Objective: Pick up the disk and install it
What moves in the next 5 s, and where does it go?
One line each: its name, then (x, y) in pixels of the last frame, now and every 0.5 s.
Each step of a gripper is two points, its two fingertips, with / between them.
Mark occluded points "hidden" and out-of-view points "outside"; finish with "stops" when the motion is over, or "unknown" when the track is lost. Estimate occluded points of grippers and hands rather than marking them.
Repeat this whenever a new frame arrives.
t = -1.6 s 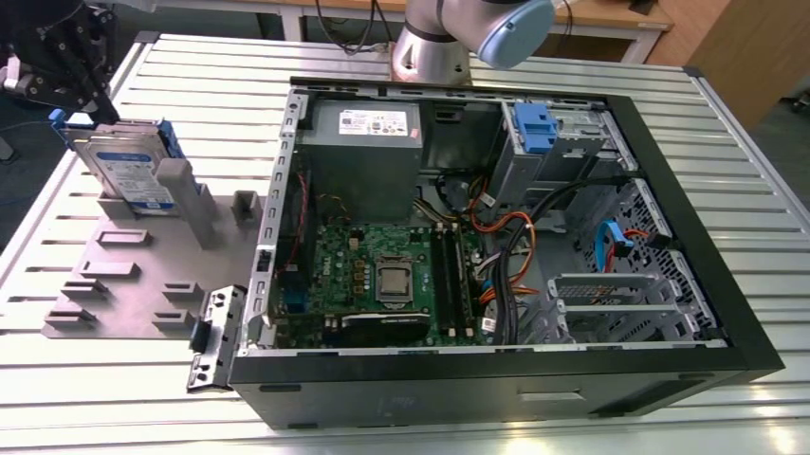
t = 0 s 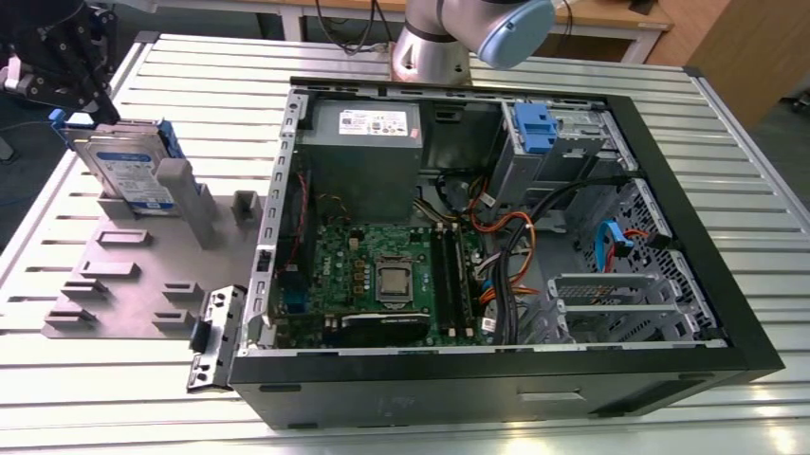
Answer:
gripper: (117, 130)/(116, 130) (118, 129)/(116, 131) (122, 123)/(111, 137) (127, 115)/(104, 143) (128, 113)/(103, 144) (128, 114)/(104, 146) (128, 117)/(106, 149) (127, 120)/(106, 152) (130, 126)/(110, 158) (133, 130)/(114, 162) (137, 132)/(119, 163)

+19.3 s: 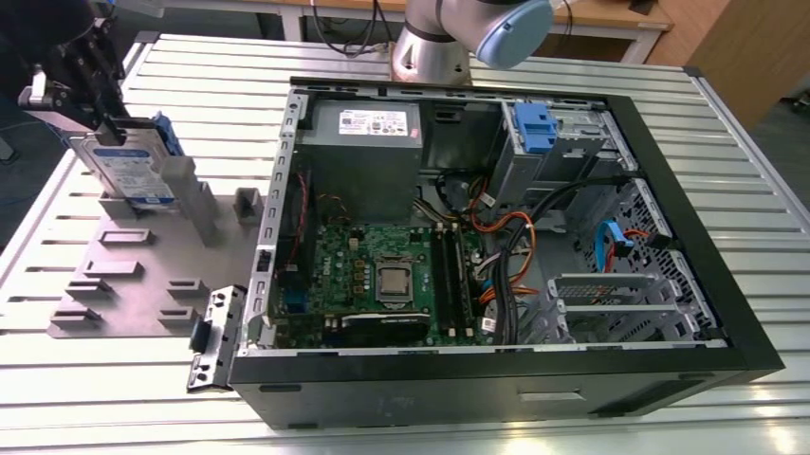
hard disk in blue caddy: (127, 159) (127, 159) (126, 159) (124, 157) (119, 147) (115, 142) (114, 140) (113, 139) stops
gripper: (129, 134)/(121, 151) (129, 134)/(121, 151) (129, 134)/(121, 151) (127, 132)/(120, 149) (121, 121)/(113, 137) (116, 113)/(108, 130) stops

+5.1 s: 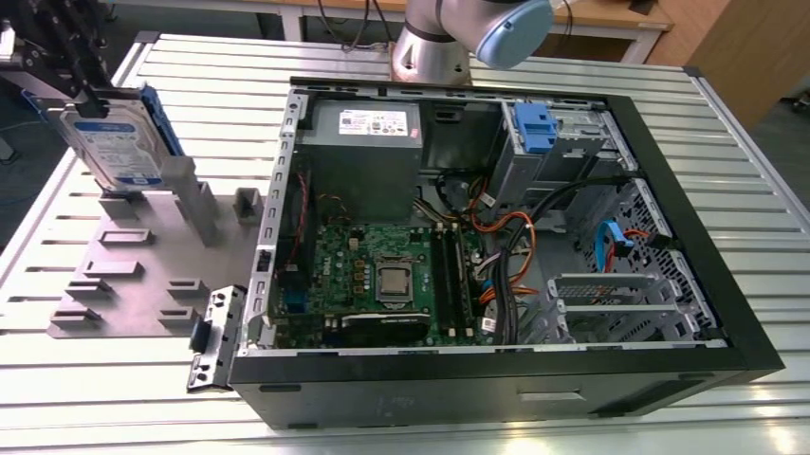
hard disk in blue caddy: (110, 134) (103, 120) (97, 107) (90, 93) (83, 79) (76, 65) (70, 51) (66, 44) (63, 40) (61, 35) (69, 35)
gripper: (113, 107)/(104, 124) (105, 94)/(96, 111) (95, 76)/(84, 93) (82, 55)/(71, 72) (71, 35)/(59, 52) (60, 16)/(47, 33) outside/(36, 14) outside outside outside outside

